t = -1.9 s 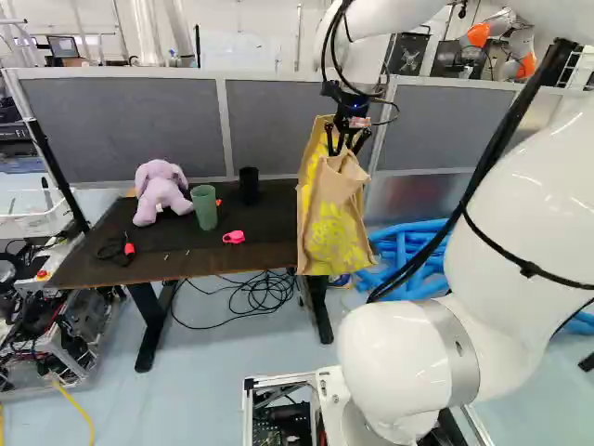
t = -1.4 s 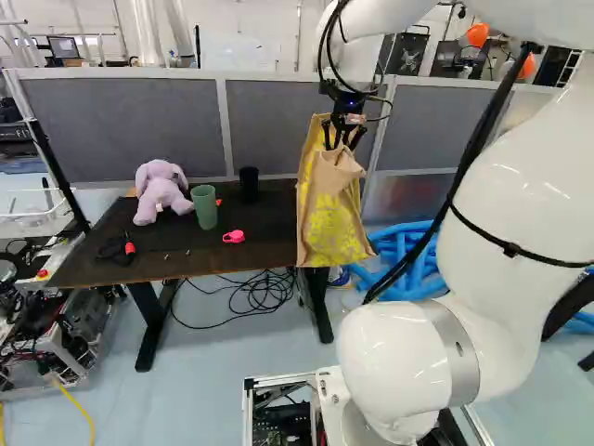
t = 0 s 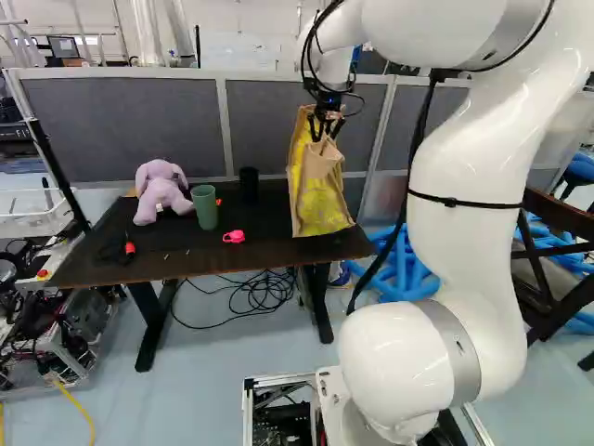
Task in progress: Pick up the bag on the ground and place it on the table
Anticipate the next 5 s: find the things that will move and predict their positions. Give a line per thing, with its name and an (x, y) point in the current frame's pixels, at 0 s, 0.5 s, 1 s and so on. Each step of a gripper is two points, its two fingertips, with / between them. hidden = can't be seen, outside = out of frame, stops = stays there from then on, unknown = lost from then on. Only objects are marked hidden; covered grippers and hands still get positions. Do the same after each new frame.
yellow and brown tote bag: (317, 177) (316, 185) (313, 188) (310, 192) stops
robot's right gripper: (319, 158)/(320, 159) (316, 167)/(317, 167) (312, 171)/(313, 172) (309, 175)/(310, 175) (302, 174)/(317, 175) (294, 169)/(327, 171) (295, 161)/(328, 164) (297, 156)/(332, 159) (299, 151)/(336, 153) (302, 145)/(342, 147) (302, 142)/(343, 144)

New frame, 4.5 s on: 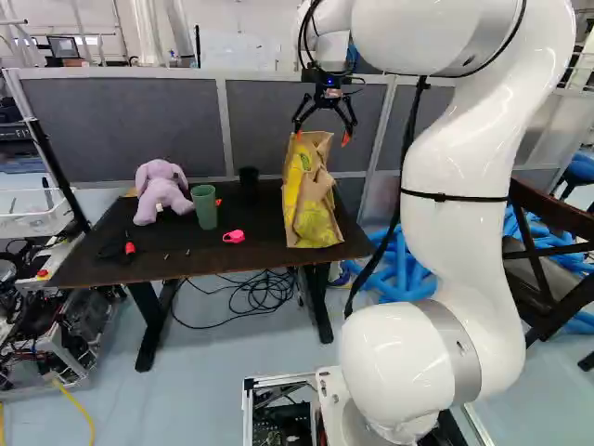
yellow and brown tote bag: (310, 195) (310, 194) (309, 193) (308, 190) (306, 183) (303, 177) (302, 170) (301, 165) (299, 160) stops

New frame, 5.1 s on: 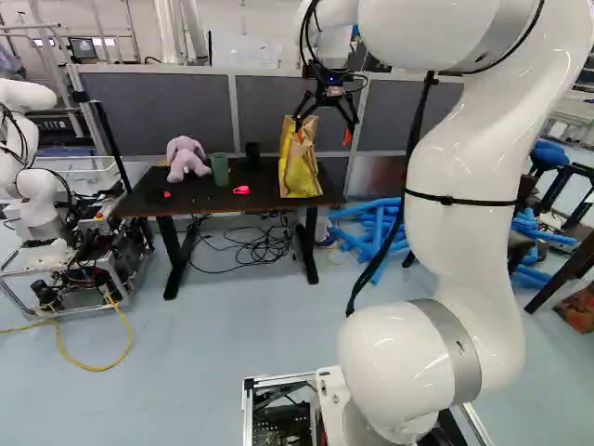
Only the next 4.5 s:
robot's right gripper: (302, 143)/(343, 145) (302, 146)/(342, 149) (301, 151)/(339, 154) (300, 157)/(337, 161) (299, 165)/(336, 169) (300, 174)/(336, 177) (301, 182)/(338, 184) (303, 189)/(341, 190) (305, 195)/(344, 194) (307, 199)/(346, 197)

